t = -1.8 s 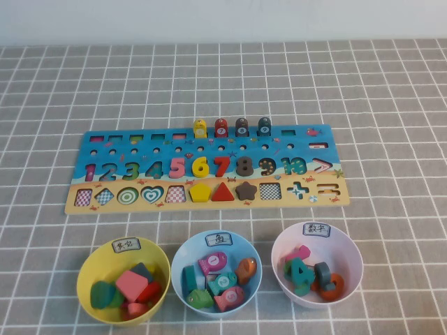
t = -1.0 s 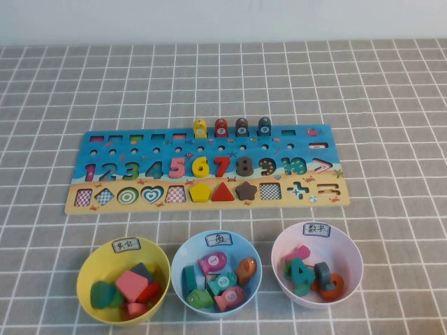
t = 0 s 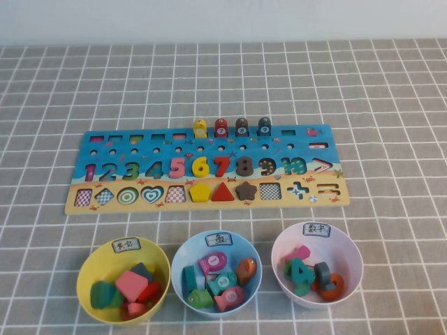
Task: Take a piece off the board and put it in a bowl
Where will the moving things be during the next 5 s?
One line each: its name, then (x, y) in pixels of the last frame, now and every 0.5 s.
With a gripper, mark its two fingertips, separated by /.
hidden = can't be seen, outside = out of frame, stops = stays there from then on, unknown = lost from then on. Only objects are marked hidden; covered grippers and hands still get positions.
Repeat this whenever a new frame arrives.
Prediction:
robot's left gripper: outside (22, 248)/(22, 248) (52, 204)/(52, 204) (99, 158)/(99, 158) (148, 138)/(148, 138) (167, 160)/(167, 160) (172, 150)/(172, 170) (178, 138)/(178, 160) (180, 138)/(180, 166) (181, 145)/(181, 172) (180, 148)/(180, 176)

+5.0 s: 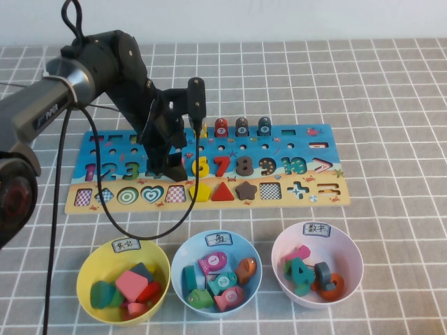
pink number 5 piece: (177, 167) (177, 167) (177, 167) (177, 167) (177, 167) (175, 160) (172, 148) hidden hidden hidden hidden
robot's left gripper: (180, 148)/(180, 176) (176, 155)/(176, 182) (175, 161)/(175, 181) (175, 161)/(175, 177) (174, 161)/(175, 176) (173, 155)/(173, 170) (166, 133)/(170, 148) (162, 103)/(177, 112) (242, 114)/(259, 129) (272, 179)/(289, 198) (262, 212)/(282, 230)

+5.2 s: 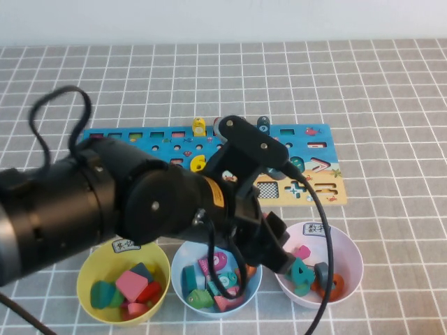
robot's left gripper: (259, 222)/(280, 238) (268, 244)/(290, 256) (298, 268)/(320, 282) (296, 266)/(317, 280) (296, 266)/(324, 285) (291, 235)/(313, 252) (223, 220)/(224, 220) (181, 227)/(181, 227) (176, 231)/(176, 231) (28, 206)/(28, 206) outside

